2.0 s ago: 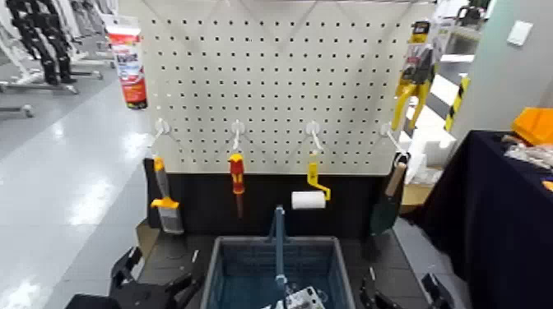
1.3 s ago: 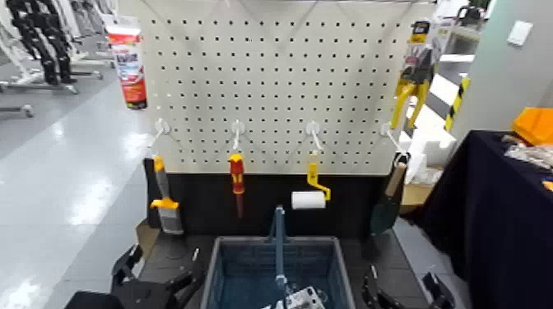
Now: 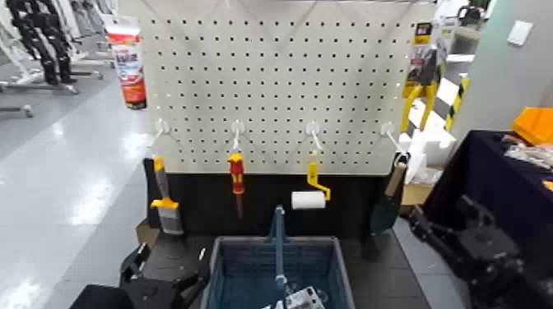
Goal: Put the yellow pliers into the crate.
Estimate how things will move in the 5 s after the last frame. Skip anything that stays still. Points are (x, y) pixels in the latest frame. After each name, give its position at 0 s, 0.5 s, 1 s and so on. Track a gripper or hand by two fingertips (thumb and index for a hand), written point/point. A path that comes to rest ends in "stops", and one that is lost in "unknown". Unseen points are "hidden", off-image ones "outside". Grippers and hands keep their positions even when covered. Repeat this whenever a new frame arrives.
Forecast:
yellow pliers in packaging: (423, 77) (419, 76) (420, 76) (421, 76) (421, 76) (422, 76) (420, 76) (413, 75) (411, 62) (419, 50) (427, 46)
robot's left gripper: (148, 250)/(206, 255) (152, 247)/(208, 253) (155, 246)/(211, 252) (157, 243)/(213, 251) (159, 241)/(215, 249) stops
robot's right gripper: (412, 213)/(460, 203) (429, 170)/(474, 153) (435, 136)/(475, 114) (436, 112)/(471, 87) (427, 97)/(457, 70) (422, 93)/(450, 67) (413, 91)/(438, 65) (405, 79)/(420, 63) (411, 66)/(412, 64) (420, 52)/(422, 50) (428, 41)/(430, 39)

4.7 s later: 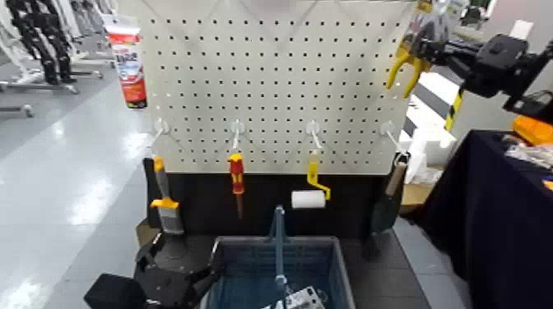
yellow pliers in packaging: (423, 45) (429, 47) (436, 50) (431, 81) (402, 145) (372, 191) (344, 230) (321, 257) (311, 265) (316, 281) (311, 294)
human hand: outside outside outside (546, 251)/(538, 255) outside outside outside (466, 228)/(458, 231) (449, 224)/(442, 227) (451, 226)/(444, 229) (452, 229)/(445, 232)
robot's right gripper: (424, 45)/(426, 43) (429, 43)/(431, 41) (438, 54)/(439, 51) (436, 82)/(438, 80) (406, 150)/(408, 148) (367, 204)/(369, 203) (341, 236)/(342, 234) (324, 258)/(325, 257) (312, 264)/(314, 262) (311, 272)/(315, 266) (317, 271)/(336, 249)

